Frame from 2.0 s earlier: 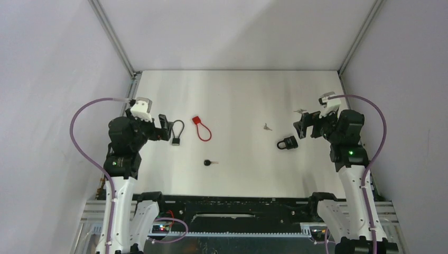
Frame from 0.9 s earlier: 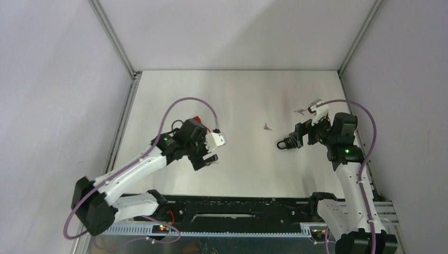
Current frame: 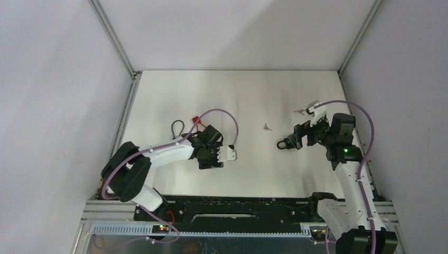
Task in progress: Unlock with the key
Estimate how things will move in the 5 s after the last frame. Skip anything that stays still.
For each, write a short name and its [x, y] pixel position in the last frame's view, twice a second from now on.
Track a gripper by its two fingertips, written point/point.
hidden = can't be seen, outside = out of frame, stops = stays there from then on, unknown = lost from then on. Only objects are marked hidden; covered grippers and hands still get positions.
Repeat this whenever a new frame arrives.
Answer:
robot's left gripper: [208, 155]/[209, 167] [209, 158]/[209, 163] [210, 157]/[210, 161] [208, 154]/[207, 167] [209, 155]/[206, 165] [210, 155]/[207, 164] [210, 156]/[208, 164] [210, 158]/[208, 163] [212, 156]/[211, 161] [217, 148]/[217, 152] [222, 145]/[223, 149]
robot's right gripper: [289, 136]/[306, 125] [289, 136]/[305, 126] [287, 137]/[303, 126] [287, 137]/[303, 126] [288, 137]/[305, 126] [289, 137]/[305, 127] [288, 137]/[304, 127] [288, 137]/[304, 127] [285, 138]/[301, 127] [269, 138]/[281, 128] [238, 138]/[243, 135]

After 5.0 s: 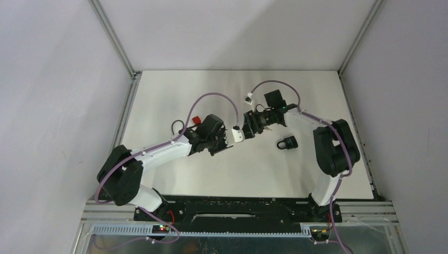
black-headed key: hidden hidden hidden hidden [245, 122] [249, 117] [250, 114] [250, 113] [250, 114] [243, 120] [231, 128]
robot's left gripper: [222, 145]/[223, 149] [224, 144]/[225, 148] [225, 143]/[226, 147] [223, 138]/[228, 153] [228, 123]/[234, 141] [241, 116]/[246, 124] [247, 115]/[250, 119] [249, 115]/[249, 116] [250, 115]/[250, 115] [250, 116]/[250, 116] [229, 128]/[229, 128]
robot's right gripper: [238, 139]/[243, 135] [229, 141]/[232, 140] [227, 142]/[228, 142] [230, 142]/[230, 142] [248, 120]/[248, 120] [250, 117]/[250, 117] [250, 113]/[250, 113] [251, 112]/[251, 112] [250, 114]/[250, 114] [252, 116]/[252, 111] [277, 124]/[290, 117]

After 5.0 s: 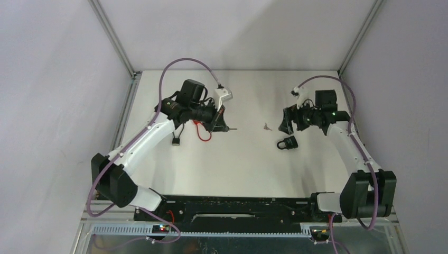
black-headed key: [230, 129] [223, 129] [220, 130] [217, 130] [215, 130] [215, 130] [216, 128] [219, 123] [224, 119] [228, 119] [224, 119]
robot's left gripper: [228, 129]/[228, 129] [219, 128]/[219, 128] [219, 130]/[219, 130] [214, 131]/[214, 131] [213, 130]/[213, 130] [213, 130]/[213, 130] [213, 130]/[213, 130] [213, 131]/[213, 131] [222, 119]/[222, 119] [226, 120]/[226, 120] [221, 121]/[221, 121]
robot's right gripper: [280, 128]/[293, 121] [289, 149]/[302, 141] [278, 146]/[289, 137] [264, 155]/[271, 143] [278, 154]/[287, 139] [276, 154]/[284, 141] [278, 153]/[284, 143] [277, 144]/[282, 134] [279, 112]/[285, 99] [302, 108]/[309, 97] [274, 107]/[282, 94]

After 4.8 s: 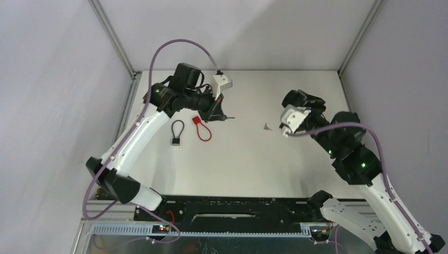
black-headed key: [227, 118] [217, 120] [212, 123] [216, 127] [218, 132] [222, 145] [225, 160] [227, 169] hidden hidden hidden
black padlock: hidden [249, 117] [249, 119] [258, 125] [264, 143] [258, 160] [252, 170] [248, 177] stops
robot's left gripper: [225, 118]/[225, 118] [212, 121]/[212, 121] [210, 123]/[210, 123] [213, 127]/[213, 127] [216, 133]/[216, 133] [219, 143]/[219, 143] [223, 163]/[223, 163] [226, 167]/[226, 167] [227, 166]/[227, 166] [227, 168]/[227, 168] [228, 170]/[228, 170]
robot's right gripper: [288, 103]/[297, 91] [248, 113]/[253, 102] [245, 120]/[250, 109] [256, 120]/[261, 107] [267, 155]/[266, 143] [259, 167]/[255, 160] [251, 179]/[246, 174] [248, 183]/[243, 178] stops

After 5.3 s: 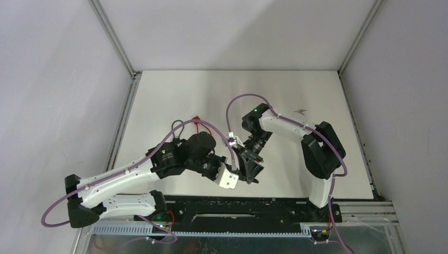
black padlock: [247, 177] [247, 177] [247, 176] [247, 176] [248, 176] [249, 173] [250, 168] [251, 164] [251, 162] stops
robot's left gripper: [229, 170]/[229, 170] [229, 171]/[229, 171] [229, 172]/[229, 172] [230, 171]/[230, 171] [231, 172]/[231, 172] [234, 170]/[234, 170] [235, 167]/[235, 167] [238, 165]/[238, 165] [238, 161]/[238, 161] [235, 160]/[235, 160] [237, 154]/[236, 160]
robot's right gripper: [247, 182]/[242, 177] [247, 182]/[242, 177] [247, 181]/[242, 176] [247, 181]/[242, 176] [247, 181]/[242, 176] [248, 179]/[243, 174] [247, 174]/[242, 169] [248, 170]/[244, 165] [248, 167]/[245, 162] stops

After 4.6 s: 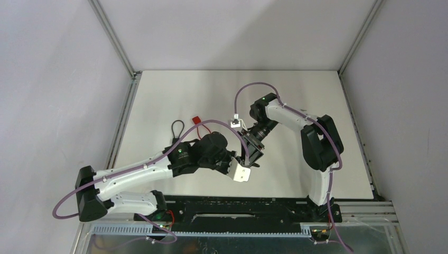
black padlock: [249, 162] [249, 160] [249, 158] [250, 156] [253, 152] [244, 150] [242, 147] [246, 144] stops
robot's left gripper: [235, 160]/[235, 160] [237, 149]/[235, 161] [241, 148]/[238, 165] [244, 154]/[241, 166] [246, 154]/[244, 161] [236, 147]/[235, 154] [238, 142]/[239, 148] [244, 139]/[245, 144] [245, 138]/[246, 143] [245, 137]/[246, 142] [237, 126]/[238, 141]
robot's right gripper: [245, 166]/[242, 163] [244, 166]/[241, 162] [244, 165]/[240, 161] [244, 165]/[240, 161] [246, 161]/[243, 157] [257, 152]/[253, 139] [252, 149]/[251, 132] [245, 148]/[245, 134] [244, 147]/[243, 140] [244, 146]/[244, 142] [248, 151]/[247, 148]

